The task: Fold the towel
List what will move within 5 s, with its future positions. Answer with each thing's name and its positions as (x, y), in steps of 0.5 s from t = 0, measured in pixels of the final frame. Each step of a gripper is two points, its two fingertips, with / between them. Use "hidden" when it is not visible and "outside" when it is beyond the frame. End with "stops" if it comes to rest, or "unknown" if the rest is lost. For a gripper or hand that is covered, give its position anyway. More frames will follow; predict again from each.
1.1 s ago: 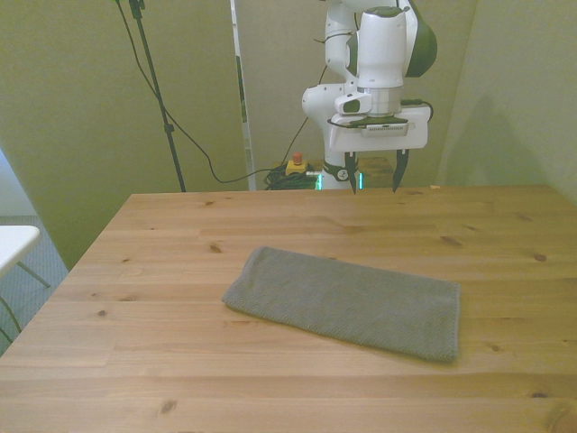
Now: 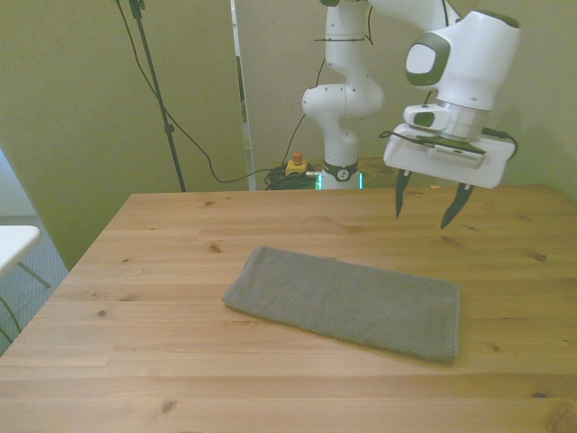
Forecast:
grey towel: (352, 301) (352, 301) (352, 301) (352, 301) (352, 301) (352, 301) (352, 301) (351, 300) (350, 298) (346, 286) (330, 280)
gripper: (400, 215)/(441, 225) (415, 244)/(458, 264) (430, 272)/(475, 293) (428, 291)/(472, 315) (424, 298)/(468, 322) (409, 289)/(449, 314) (395, 288)/(434, 312) (399, 293)/(430, 311) (406, 297)/(418, 304) (407, 272)/(409, 273) (377, 242)/(379, 243)

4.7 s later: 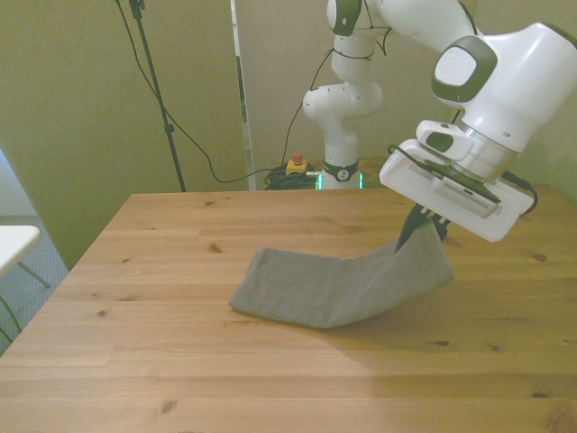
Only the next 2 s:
grey towel: (343, 281) (322, 279) (301, 273) (291, 273) (280, 273)
gripper: (401, 254)/(402, 255) (361, 239)/(363, 240) (313, 227)/(315, 227) (290, 237)/(292, 238) (273, 236)/(281, 238)

